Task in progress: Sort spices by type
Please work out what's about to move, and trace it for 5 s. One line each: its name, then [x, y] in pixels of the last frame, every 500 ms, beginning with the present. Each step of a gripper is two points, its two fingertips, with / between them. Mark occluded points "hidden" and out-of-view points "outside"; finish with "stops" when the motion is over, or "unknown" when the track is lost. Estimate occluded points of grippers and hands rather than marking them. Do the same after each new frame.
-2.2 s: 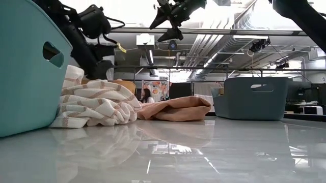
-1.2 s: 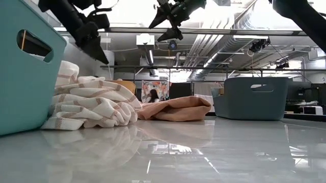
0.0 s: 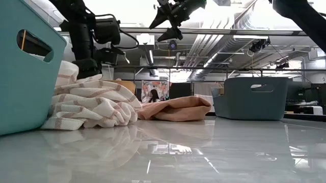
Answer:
robot's left gripper: [98, 96]/[95, 96] [106, 75]/[106, 74] [94, 60]/[100, 60] [86, 87]/[94, 87] [81, 88]/[93, 90] [87, 79]/[101, 79] [87, 49]/[98, 37] outside/[13, 47] outside outside outside
robot's right gripper: [149, 29]/[157, 41] [149, 29]/[157, 41] [149, 29]/[157, 41] [149, 28]/[156, 40] [149, 28]/[156, 40] [149, 28]/[156, 40] [151, 31]/[158, 42] [150, 27]/[157, 41] [140, 18]/[150, 35] [142, 19]/[150, 35] [144, 20]/[152, 36]

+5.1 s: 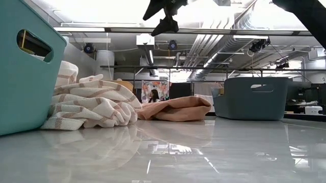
robot's left gripper: outside outside [13, 2]/outside outside outside outside outside outside outside outside outside

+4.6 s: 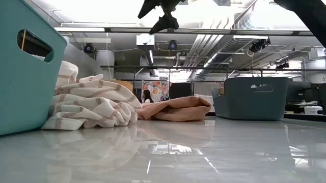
robot's right gripper: [139, 19]/[150, 34] [145, 23]/[152, 37] [152, 28]/[158, 41] [152, 27]/[157, 41] [151, 27]/[157, 41] [149, 27]/[156, 40] [149, 27]/[156, 40] [149, 27]/[156, 40] [149, 27]/[156, 40] [180, 6]/[185, 20] [203, 14]/[211, 29]

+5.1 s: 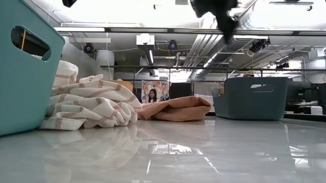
teal plastic basket: [25, 70] [25, 70] [25, 70] [25, 70] [25, 70] [25, 70] [25, 70] [28, 70] [37, 69] stops
white striped towel: [88, 100] [88, 100] [88, 100] [88, 100] [88, 100] [88, 100] [88, 100] [90, 100] [100, 103] stops
dark green spice container: hidden hidden hidden hidden hidden [217, 3] [122, 6] [47, 12] [48, 31] [47, 36] [48, 36]
robot's right gripper: [216, 28]/[223, 42] outside outside outside outside outside outside outside outside/[22, 9] outside outside/[38, 3]

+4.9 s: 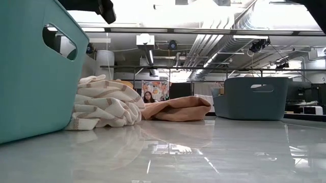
white striped towel: [101, 103] [101, 103] [102, 103] [105, 103] [107, 103] stops
dark green spice container: [48, 36] [48, 36] [48, 36] hidden hidden hidden [56, 6] [49, 11] [50, 17] [57, 20] [64, 22]
robot's left gripper: outside outside outside [12, 97]/outside [39, 110]/outside [45, 93]/[32, 95] [53, 2]/outside outside [17, 2]/outside [42, 13]/[38, 6] [52, 14]/[49, 7]
robot's right gripper: outside/[38, 3] outside outside outside/[215, 1] outside outside outside outside outside/[82, 4] outside/[75, 8] [61, 6]/[75, 25]

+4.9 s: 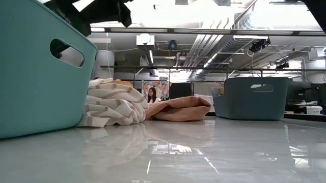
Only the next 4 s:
teal plastic basket: [42, 72] [42, 72] [42, 72] [42, 72] [42, 72] [43, 71] [47, 70] [64, 72] [68, 73]
white striped towel: [108, 103] [108, 103] [108, 103] [108, 103] [108, 103] [110, 103] [113, 103] [122, 104] [123, 104]
dark green spice container: [64, 23] [65, 18] [67, 13] [68, 9] [65, 7] [69, 15] [83, 39] [116, 45] [121, 44]
robot's left gripper: [52, 16]/[49, 10] [52, 10]/[48, 1] outside outside outside outside outside outside outside
robot's right gripper: [62, 1]/[76, 21] [64, 11]/[72, 22] [71, 3]/[78, 15] outside/[83, 6] outside/[84, 10] outside [81, 16]/[78, 18] [121, 25]/[106, 21] [125, 37]/[103, 31]

